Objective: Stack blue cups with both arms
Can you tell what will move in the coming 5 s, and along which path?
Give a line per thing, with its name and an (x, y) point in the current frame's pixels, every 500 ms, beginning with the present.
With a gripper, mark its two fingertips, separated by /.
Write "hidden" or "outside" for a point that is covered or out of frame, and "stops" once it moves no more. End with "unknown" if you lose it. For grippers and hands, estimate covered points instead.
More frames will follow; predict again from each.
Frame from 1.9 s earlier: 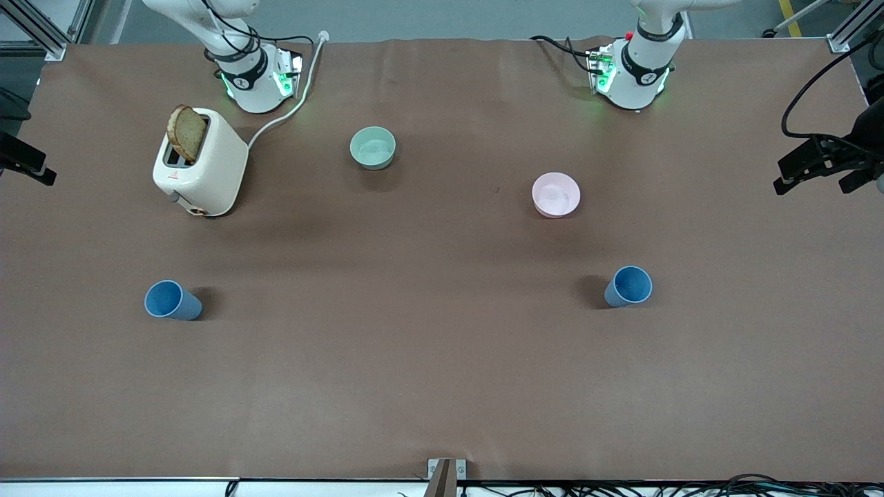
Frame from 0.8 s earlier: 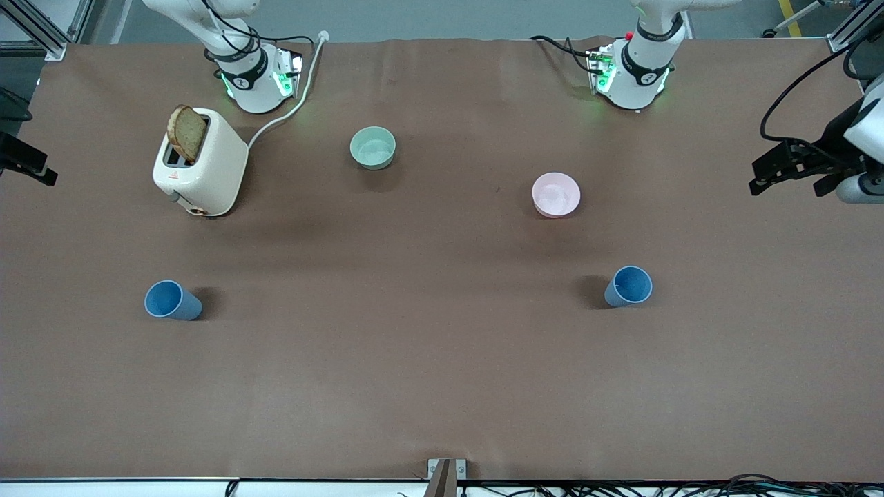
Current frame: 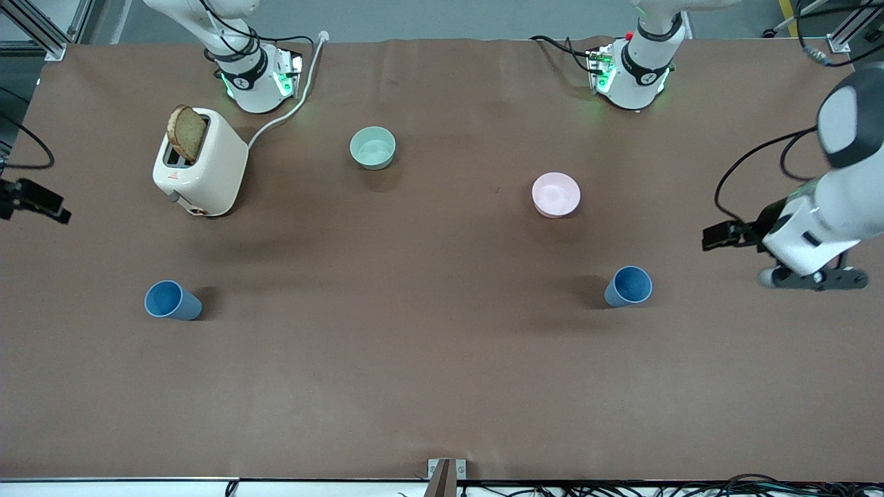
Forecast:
blue cup: (173, 301) (173, 301) (173, 301) (173, 301) (172, 301) (167, 303) (161, 305) (153, 303) (117, 270) (107, 204) (134, 200)
blue cup: (628, 287) (628, 287) (628, 287) (628, 287) (631, 291) hidden hidden hidden hidden (443, 251) (443, 251)
robot's left gripper: (707, 245)/(757, 246) (663, 282)/(705, 283) (637, 288)/(675, 289) (640, 288)/(661, 289) (646, 293)/(648, 293) (625, 295)/(627, 295) (513, 274)/(515, 275) (457, 257)/(459, 259) (445, 247)/(462, 260) (505, 251)/(549, 272) (661, 286)/(713, 291)
robot's right gripper: (12, 214)/(66, 218) (64, 271)/(110, 275) (97, 297)/(138, 302) (118, 300)/(157, 304) (128, 295)/(164, 299) (147, 296)/(163, 298) (154, 298)/(156, 298) (132, 303)/(134, 303) (93, 265)/(96, 265) (80, 197)/(82, 197) (107, 196)/(109, 196)

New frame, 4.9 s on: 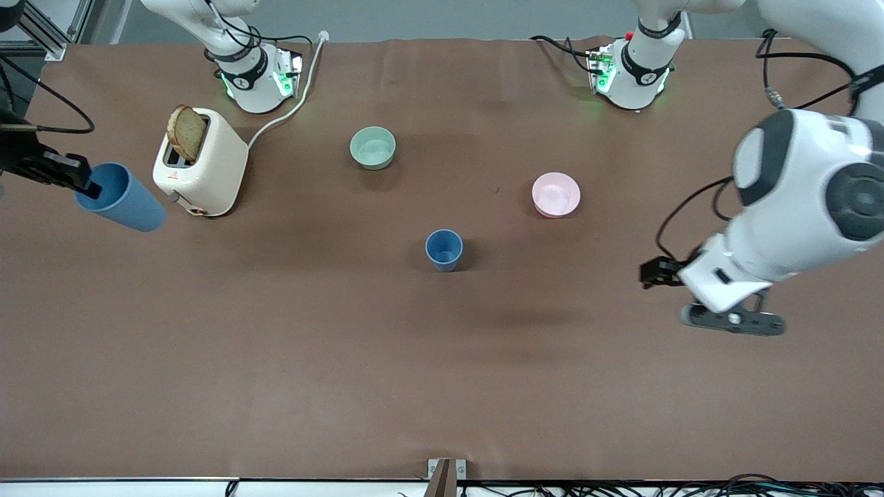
blue cup: (120, 199) (239, 213) (359, 227) (411, 232) (443, 234) (449, 231) (446, 243) stops
robot's left gripper: (648, 284)/(699, 291) (778, 255)/(838, 250) (778, 221)/(836, 216) (778, 208)/(835, 203) (773, 203)/(831, 199) (771, 200)/(829, 197) (768, 196)/(825, 193) stops
robot's right gripper: (97, 193)/(99, 194) (207, 220)/(209, 221) (345, 221)/(347, 222) (405, 223)/(407, 224) (425, 226)/(427, 226) (431, 223)/(432, 223) (426, 229)/(429, 229) (405, 237)/(428, 243) (240, 249)/(282, 262) (115, 251)/(158, 265) (25, 216)/(73, 226)

